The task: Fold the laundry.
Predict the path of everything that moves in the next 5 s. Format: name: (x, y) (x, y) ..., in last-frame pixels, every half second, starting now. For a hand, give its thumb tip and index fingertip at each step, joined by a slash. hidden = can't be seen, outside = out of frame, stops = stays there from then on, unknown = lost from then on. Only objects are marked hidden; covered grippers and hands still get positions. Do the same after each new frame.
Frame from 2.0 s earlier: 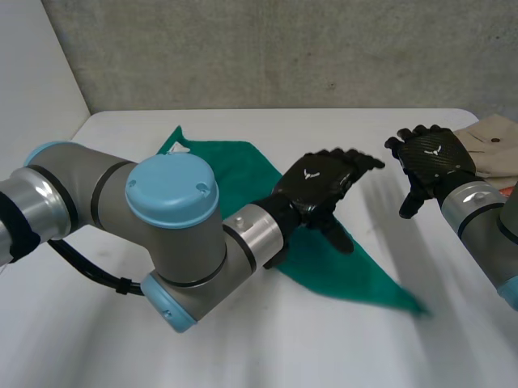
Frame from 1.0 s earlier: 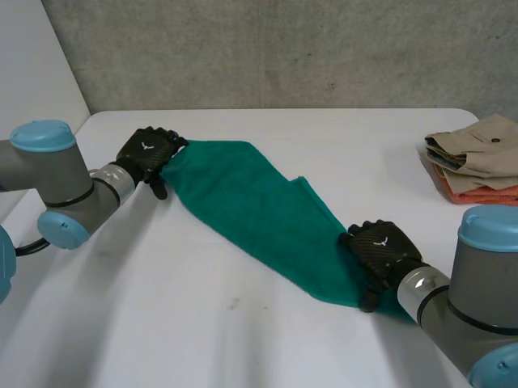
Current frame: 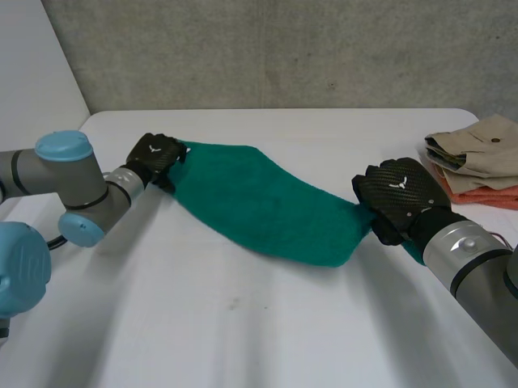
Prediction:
green towel: (274, 206) (274, 202) (275, 202) (265, 194) (270, 233) (268, 232) (268, 231) (261, 224) (240, 209) (232, 202) (229, 196)
left robot hand: (172, 190)/(186, 151) (163, 184)/(180, 143) (158, 183)/(172, 154) (133, 137)/(144, 107) (154, 193)/(166, 156) (165, 230)/(181, 173) (168, 258)/(185, 217) (159, 218)/(173, 188) (134, 152)/(148, 118) (129, 132)/(142, 98) (122, 120)/(134, 86)
right robot hand: (386, 239)/(361, 200) (390, 229)/(367, 192) (390, 229)/(368, 192) (412, 190)/(390, 159) (395, 208)/(376, 175) (399, 232)/(375, 169) (416, 260)/(388, 196) (412, 258)/(385, 195) (404, 245)/(377, 185) (376, 232)/(356, 186) (351, 223)/(339, 193)

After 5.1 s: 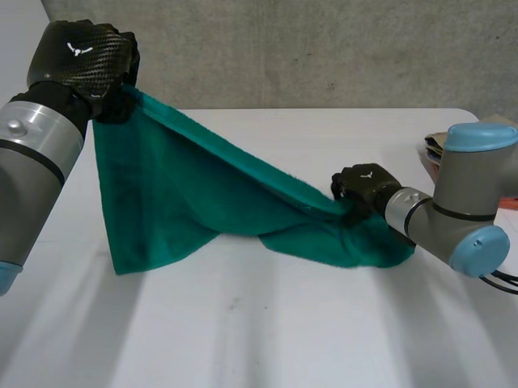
green towel: (228, 195) (252, 143) (273, 112) (282, 168) (289, 202) (291, 202) (293, 214) (297, 262) (302, 255) (305, 252) (307, 251)
left robot hand: (121, 117)/(132, 83) (117, 66)/(125, 40) (115, 44)/(122, 22) (125, 135)/(133, 110) (130, 191)/(138, 164) (129, 194)/(136, 168) (116, 222)/(127, 193) (84, 301)/(108, 261) (134, 217)/(146, 185) (136, 204)/(145, 152) (144, 212)/(148, 152)
right robot hand: (346, 221)/(336, 195) (395, 119)/(380, 92) (427, 59)/(410, 29) (398, 175)/(383, 123) (389, 245)/(376, 188) (409, 248)/(398, 208) (440, 260)/(424, 232) (486, 286)/(451, 253) (452, 243)/(425, 212) (477, 236)/(447, 172) (486, 287)/(458, 232)

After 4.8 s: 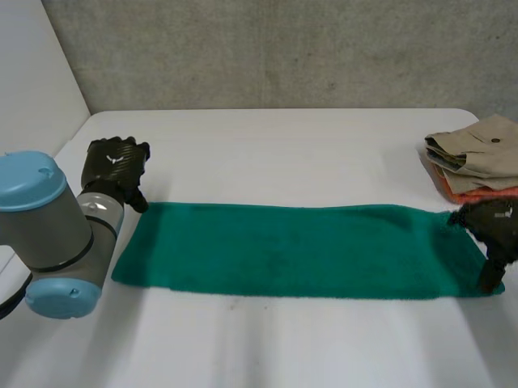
green towel: (306, 251) (309, 251) (345, 260) (326, 261) (308, 261) (290, 262) (301, 264) (294, 267) (274, 270) stops
left robot hand: (143, 209)/(147, 150) (145, 215)/(149, 155) (140, 207)/(144, 147) (170, 225)/(179, 167) (200, 243)/(213, 186) (231, 261)/(248, 205) (204, 242)/(219, 182) (181, 224)/(192, 160) (203, 241)/(215, 173) (243, 272)/(261, 204) (234, 243)/(262, 173)
right robot hand: (484, 289)/(451, 221) (488, 284)/(469, 249) (514, 207)/(496, 176) (462, 242)/(440, 199) (410, 276)/(383, 221) (359, 311)/(327, 243) (383, 287)/(357, 240) (329, 283)/(304, 249) (260, 293)/(235, 245) (317, 283)/(292, 213) (310, 298)/(280, 228)

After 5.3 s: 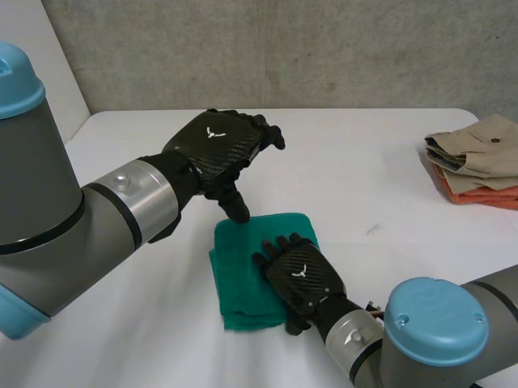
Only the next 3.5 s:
green towel: (274, 270) (267, 261) (258, 247) (304, 222) (384, 189) (464, 155) (494, 139) (493, 137)
left robot hand: (243, 218)/(281, 145) (243, 222)/(281, 150) (243, 221)/(280, 149) (243, 219)/(278, 147) (242, 217)/(276, 145) (241, 215)/(274, 142) (242, 211)/(275, 137) (188, 177)/(205, 102)
right robot hand: (292, 330)/(257, 259) (289, 309)/(255, 250) (284, 287)/(254, 238) outside outside outside outside (407, 140)/(415, 55)

